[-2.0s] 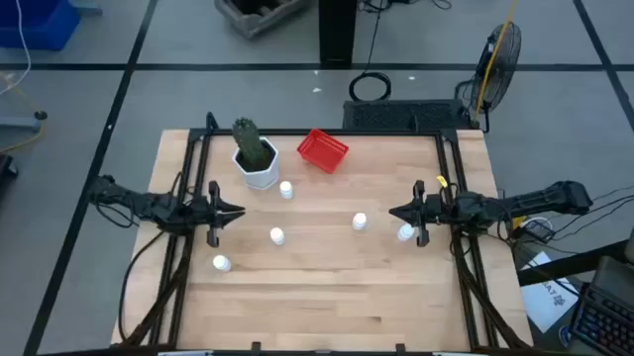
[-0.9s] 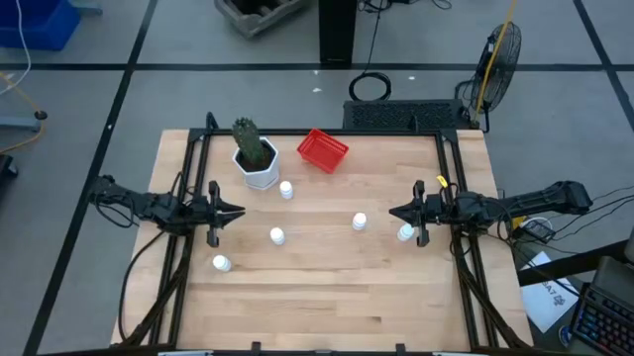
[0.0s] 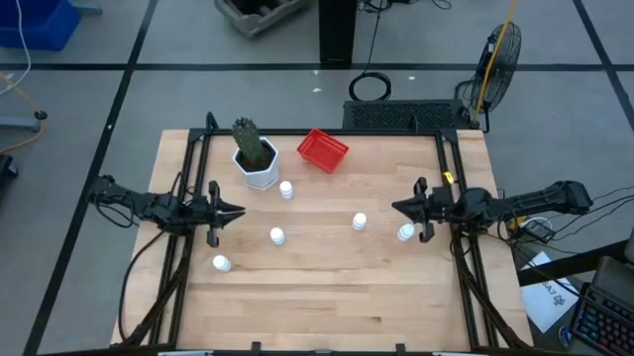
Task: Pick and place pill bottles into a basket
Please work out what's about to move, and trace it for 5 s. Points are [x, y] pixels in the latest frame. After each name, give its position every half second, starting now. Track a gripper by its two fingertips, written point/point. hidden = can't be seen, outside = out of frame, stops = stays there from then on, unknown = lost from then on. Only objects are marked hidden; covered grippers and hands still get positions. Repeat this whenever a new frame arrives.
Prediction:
robot's right gripper: [393, 205]/[393, 205] [395, 203]/[395, 203] [377, 209]/[377, 206] [403, 227]/[407, 211] [407, 241]/[410, 225] [406, 239]/[409, 223] [402, 236]/[406, 220] [403, 236]/[408, 221] [403, 237]/[408, 223] [403, 235]/[406, 225] [388, 227]/[391, 217]

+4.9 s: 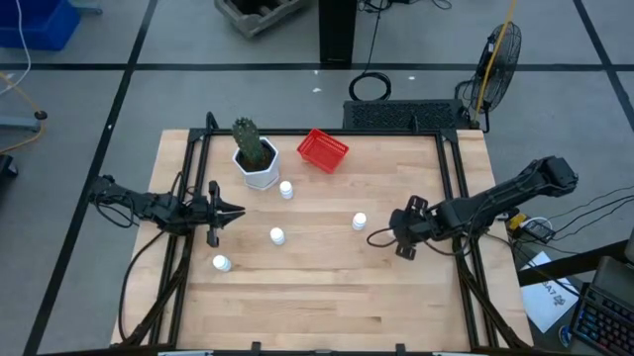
white pill bottle: hidden [369, 190] [344, 143] [326, 133] [323, 136] [321, 141] [323, 147] [327, 148] [326, 149] [320, 148] [319, 150]
robot's right gripper: [393, 232]/[396, 222] [367, 192]/[372, 183] [349, 142]/[355, 133] [327, 132]/[331, 124] [321, 129]/[325, 121] [321, 142]/[324, 134] [322, 148]/[325, 141] [325, 149]/[328, 141] [324, 148]/[326, 140] [319, 150]/[321, 142] [318, 152]/[320, 145]

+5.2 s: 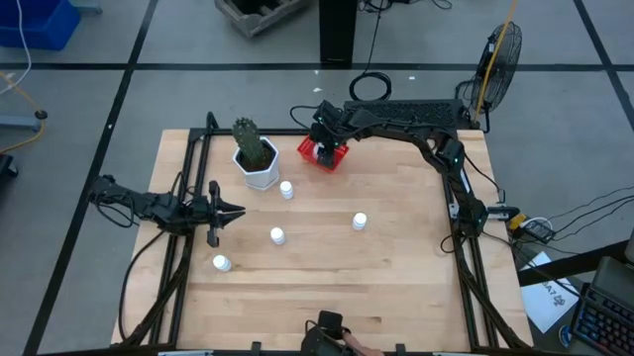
robot's right gripper: [317, 153]/[320, 144] [317, 152]/[320, 144] [313, 148]/[315, 139] [314, 150]/[317, 141] [314, 151]/[316, 142] [316, 154]/[320, 139] [331, 158]/[334, 143] [347, 197]/[348, 180] [362, 217]/[363, 199] [359, 222]/[361, 205] [357, 225]/[358, 207]

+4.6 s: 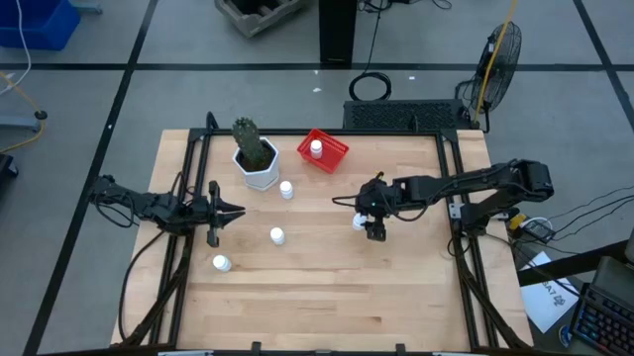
white pill bottle: [359, 222] [359, 222] [358, 221] [358, 221] [345, 200] [335, 155] [332, 148] [327, 150] [323, 153] [321, 154] [318, 156]
robot's right gripper: [359, 223]/[360, 205] [357, 225]/[358, 208] [357, 225]/[359, 209] [356, 221]/[357, 212] [344, 201]/[345, 192] [336, 157]/[340, 148] [334, 147]/[337, 138] [326, 151]/[328, 143] [322, 153]/[325, 145] [319, 156]/[321, 148] [316, 160]/[318, 153]

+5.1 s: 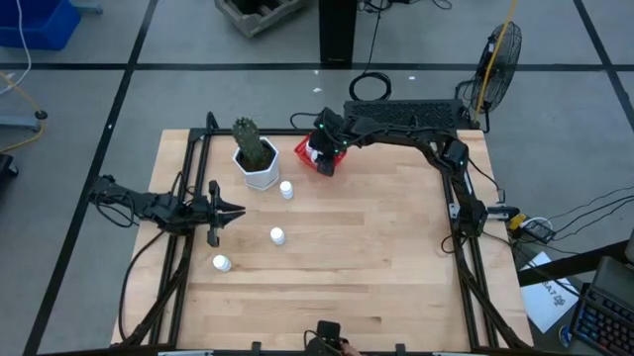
robot's right gripper: [315, 160]/[317, 152] [315, 159]/[317, 151] [312, 160]/[314, 149] [312, 160]/[315, 146] [311, 162]/[313, 146] [293, 198]/[291, 182] [288, 197]/[286, 180] [286, 190]/[287, 175] stops

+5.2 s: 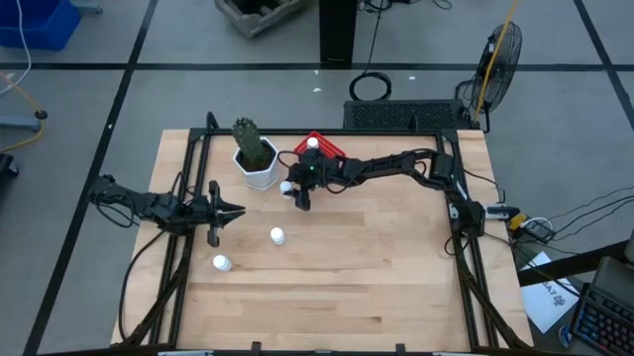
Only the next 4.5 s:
white pill bottle: [286, 190] [286, 190] [294, 186] [325, 150] [333, 147] [328, 154] stops
robot's right gripper: [283, 191]/[285, 180] [284, 189]/[285, 181] [290, 184]/[291, 176] [320, 150]/[323, 142] [329, 144]/[333, 138] [326, 152]/[330, 146] [322, 155]/[326, 148] stops

